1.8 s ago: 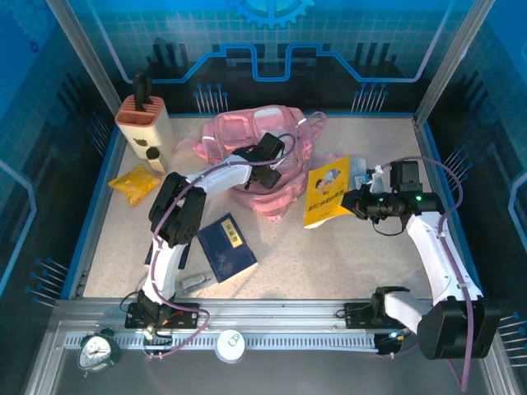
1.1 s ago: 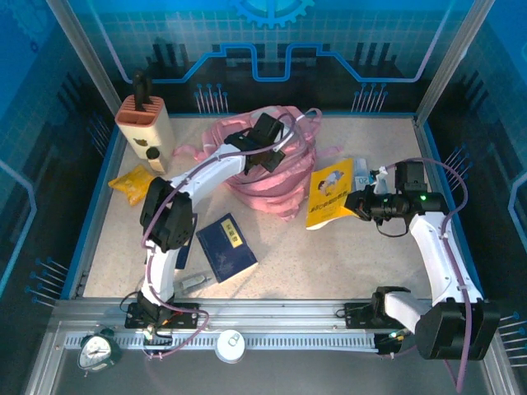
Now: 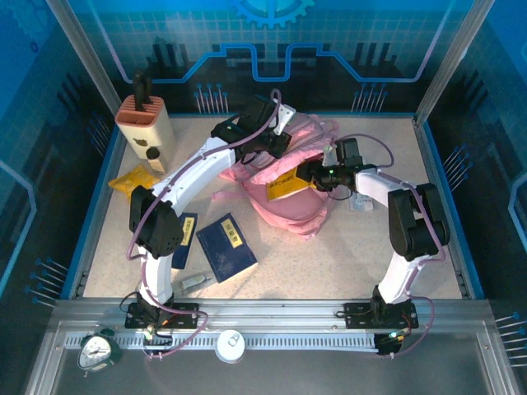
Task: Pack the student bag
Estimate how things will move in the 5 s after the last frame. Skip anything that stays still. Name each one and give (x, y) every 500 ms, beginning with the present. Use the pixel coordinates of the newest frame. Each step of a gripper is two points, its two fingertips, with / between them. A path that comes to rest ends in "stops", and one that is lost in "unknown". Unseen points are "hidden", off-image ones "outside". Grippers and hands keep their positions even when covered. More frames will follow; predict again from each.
robot's left gripper: (286, 141)/(286, 141) (286, 142)/(286, 142) (285, 143)/(285, 143) (284, 162)/(288, 164) (247, 186)/(263, 187) (208, 242)/(224, 235) (201, 257)/(214, 249) (204, 255)/(215, 248) stops
robot's right gripper: (295, 175)/(303, 181) (305, 194)/(316, 198) (294, 193)/(302, 195) (310, 203)/(327, 204) (290, 225)/(314, 221) (260, 251)/(278, 244) (249, 253)/(261, 250) (240, 256)/(253, 252) (239, 254)/(251, 250) (240, 250)/(248, 248) (242, 250)/(248, 249)

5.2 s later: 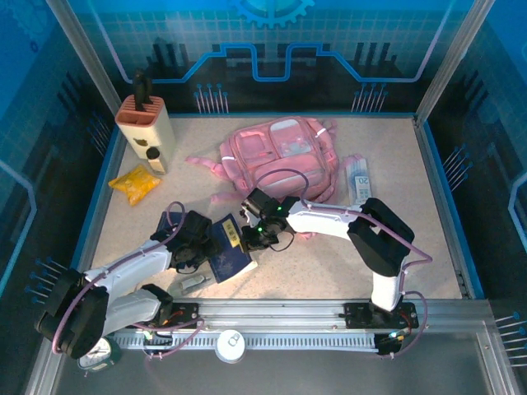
navy book with yellow label: (226, 248) (237, 235) (242, 215) (246, 194) (253, 178) (264, 167) (280, 166) (312, 170) (334, 183) (337, 191) (340, 191)
robot's left gripper: (206, 256)/(216, 250) (196, 238)/(209, 227) (201, 217)/(212, 202) (231, 204)/(237, 193) (239, 188)/(240, 186) (256, 172)/(256, 170) (256, 175)/(257, 174) (250, 181)/(261, 178) (279, 181)/(294, 189) (287, 184)/(300, 195) (293, 181)/(294, 182)
robot's right gripper: (245, 250)/(247, 250) (248, 236)/(248, 236) (267, 200)/(267, 200) (267, 191)/(267, 191) (270, 190)/(275, 193) (270, 182)/(281, 193) (284, 185)/(285, 186) (317, 185)/(318, 186) (344, 201)/(345, 202) (345, 206)/(346, 207) (348, 207)/(349, 208)

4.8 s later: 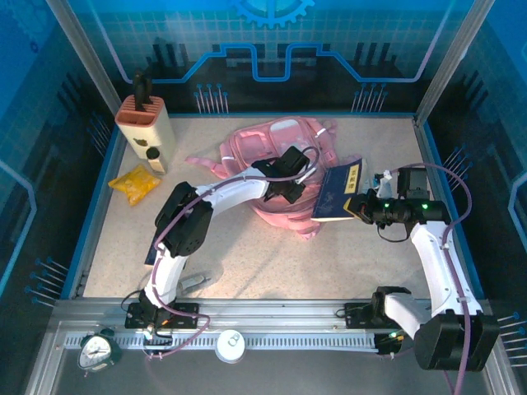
navy book with yellow label: (338, 191) (343, 190) (324, 198) (311, 191) (299, 183) (287, 175) hidden hidden hidden hidden hidden
robot's left gripper: (292, 186)/(296, 189) (291, 153)/(292, 154) (285, 135)/(285, 135) (286, 136)/(286, 136) (285, 135)/(286, 136) (287, 141)/(288, 142) (275, 155)/(287, 160) (201, 202)/(219, 197) (177, 244)/(194, 233) (189, 246)/(203, 232) (224, 230)/(237, 217)
robot's right gripper: (346, 206)/(347, 207) (351, 209)/(352, 210) (332, 211)/(333, 212) (321, 208)/(322, 208) (298, 190)/(304, 192) (309, 186)/(325, 189) (309, 195)/(331, 197) (280, 223)/(302, 218) (275, 228)/(296, 223) stops

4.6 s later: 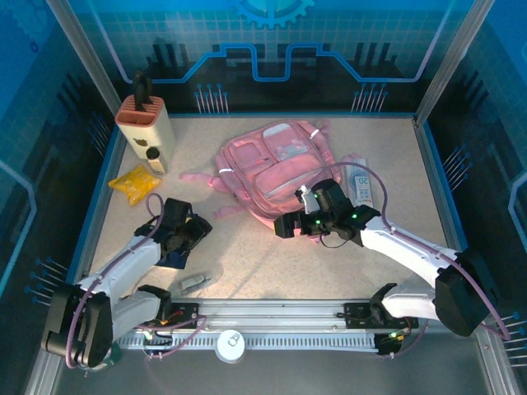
navy book with yellow label: (172, 239) (174, 239) (176, 239) (179, 239) (188, 238) (197, 237) (205, 237) stops
robot's left gripper: (193, 244)/(207, 230) (225, 224)/(238, 212) (174, 235)/(188, 218) (193, 243)/(206, 227) (225, 224)/(237, 208) (189, 225)/(203, 208) (177, 242)/(191, 224) (184, 247)/(195, 231) (189, 246)/(199, 232) stops
robot's right gripper: (276, 228)/(298, 224) (276, 227)/(298, 224) (275, 228)/(297, 225) (275, 229)/(297, 226) (273, 226)/(296, 223) (242, 234)/(264, 226) (225, 239)/(245, 233) (222, 238)/(238, 234) (217, 240)/(231, 237) (219, 241)/(231, 237) (218, 236)/(226, 233)

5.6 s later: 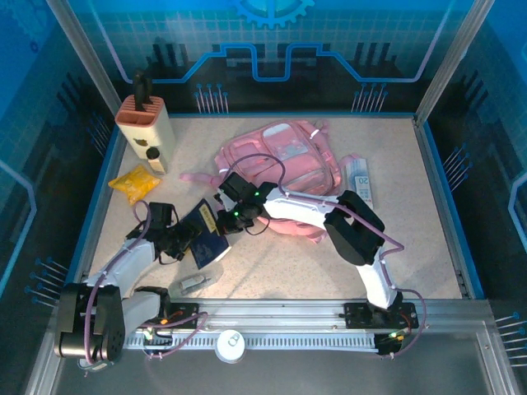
navy book with yellow label: (203, 234) (224, 206) (243, 184) (255, 179) (272, 171) (291, 162) (300, 165) (333, 187) (350, 204) (352, 211) (351, 205)
robot's left gripper: (189, 247)/(200, 232) (191, 222)/(202, 204) (224, 202)/(230, 192) (241, 187)/(242, 186) (264, 169)/(264, 168) (276, 170)/(277, 169) (285, 172)/(287, 171) (285, 181)/(296, 184) (294, 195)/(307, 207) (299, 186)/(310, 200) (305, 186)/(305, 186)
robot's right gripper: (221, 233)/(221, 233) (231, 210)/(231, 210) (262, 188)/(262, 188) (272, 187)/(275, 189) (280, 183)/(292, 196) (305, 176)/(309, 182) (316, 187)/(316, 187) (342, 198)/(343, 199) (357, 217)/(358, 217) stops

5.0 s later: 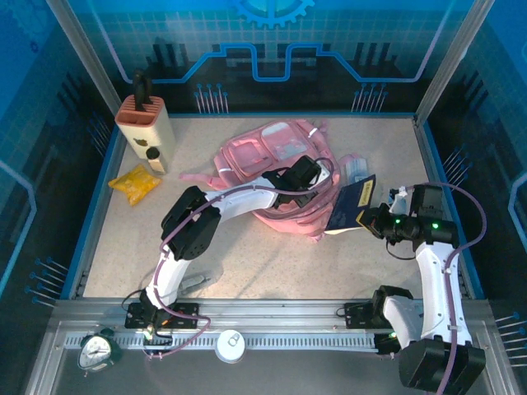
navy book with yellow label: (351, 205) (331, 202) (293, 194) (277, 180) (277, 179) hidden hidden hidden hidden hidden hidden
robot's left gripper: (305, 186)/(305, 187) (289, 159)/(290, 160) (285, 155)/(285, 156) (284, 152)/(285, 152) (285, 159)/(288, 161) (245, 165)/(260, 167) (213, 178)/(228, 169) (215, 181)/(229, 170) (212, 186)/(224, 175) (215, 186)/(221, 180) (231, 188)/(231, 188)
robot's right gripper: (359, 218)/(360, 219) (344, 213)/(344, 214) (299, 202)/(300, 203) (288, 194)/(296, 197) (303, 194)/(319, 197) (300, 208)/(320, 211) (278, 222)/(301, 222) (275, 223)/(300, 223) (276, 222)/(301, 222) (275, 222)/(300, 223) (289, 202)/(314, 207)

